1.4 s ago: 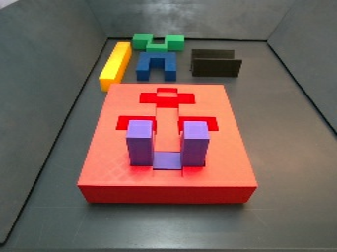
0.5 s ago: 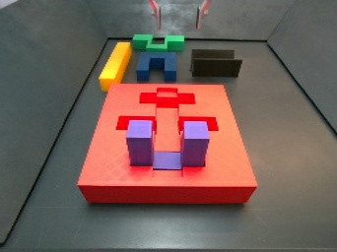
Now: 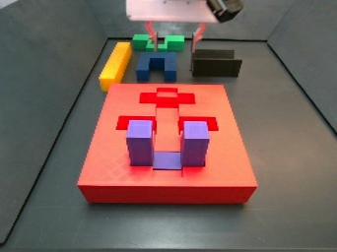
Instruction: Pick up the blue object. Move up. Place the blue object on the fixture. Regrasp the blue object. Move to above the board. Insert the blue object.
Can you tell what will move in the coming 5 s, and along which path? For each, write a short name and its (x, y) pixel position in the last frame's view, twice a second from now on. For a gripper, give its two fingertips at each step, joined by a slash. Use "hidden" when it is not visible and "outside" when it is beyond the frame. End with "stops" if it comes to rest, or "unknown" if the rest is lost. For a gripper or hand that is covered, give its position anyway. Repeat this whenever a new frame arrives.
blue U-shaped block: (156, 66) (156, 66) (156, 66) (156, 66) (156, 66) (156, 65) (157, 66) (157, 66) (157, 62) (156, 56) (156, 51)
gripper: (192, 49)/(158, 49) (186, 57)/(152, 56) (185, 62)/(152, 60) (188, 67)/(156, 66) (187, 73)/(155, 71) (180, 74)/(160, 73) (179, 75)/(165, 74) (178, 74)/(164, 73) (178, 75)/(164, 74) (179, 59)/(164, 57) (178, 59)/(163, 58)

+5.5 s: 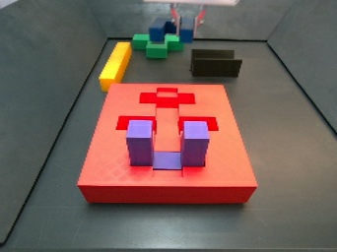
blue U-shaped block: (172, 30) (189, 16) (202, 11) (215, 11) (223, 15) (227, 15) (231, 15) (230, 21) (232, 31) (230, 41) (227, 46)
gripper: (194, 35)/(178, 34) (212, 14)/(196, 15) (225, 4)/(209, 6) (239, 4)/(222, 6) (251, 14)/(234, 16) (255, 16)/(238, 18) (256, 5)/(239, 8) (258, 14)/(241, 14) (258, 25)/(242, 26) (256, 33)/(240, 34) (253, 41)/(237, 42)

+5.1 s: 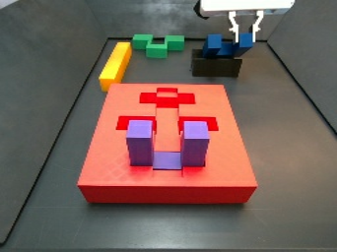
blue U-shaped block: (227, 47) (222, 48) (220, 53) stops
gripper: (253, 41)/(237, 42) (246, 43)/(230, 44) (251, 47)/(222, 47) (258, 33)/(222, 34) (260, 26)/(224, 21) (259, 29)/(224, 21) (258, 32)/(221, 21) (266, 38)/(226, 25) (285, 42)/(242, 34) (278, 43)/(237, 43) (266, 40)/(227, 40)

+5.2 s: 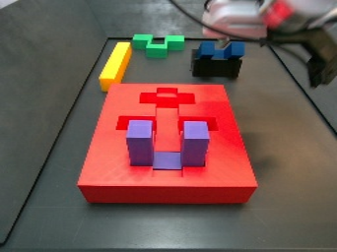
blue U-shaped block: (220, 53) (220, 53) (220, 53) (220, 53) (220, 53) (221, 51) (220, 51) (223, 45) (225, 39) hidden hidden
gripper: (261, 43)/(223, 43) (253, 49)/(218, 48) (253, 44)/(220, 42) (251, 51)/(218, 48) (252, 52)/(220, 49) (244, 52)/(229, 50) (243, 52)/(228, 51) (242, 50)/(227, 48) (255, 11)/(238, 9) outside outside

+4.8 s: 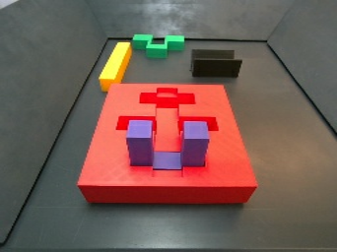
blue U-shaped block: hidden hidden hidden hidden hidden (196, 3) (192, 18) (193, 39) (188, 47) (184, 56) (174, 65)
gripper: outside outside outside outside outside outside outside (228, 19)/(203, 20) (223, 25)/(198, 28) (219, 36)/(195, 38) (210, 48)/(186, 49)

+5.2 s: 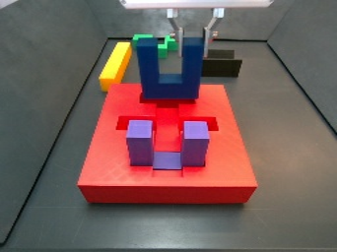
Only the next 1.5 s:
blue U-shaped block: (170, 68) (166, 75) (168, 73) (166, 82)
gripper: (204, 53)/(181, 53) (200, 60)/(177, 61) (200, 58)/(178, 58) (197, 65)/(175, 65)

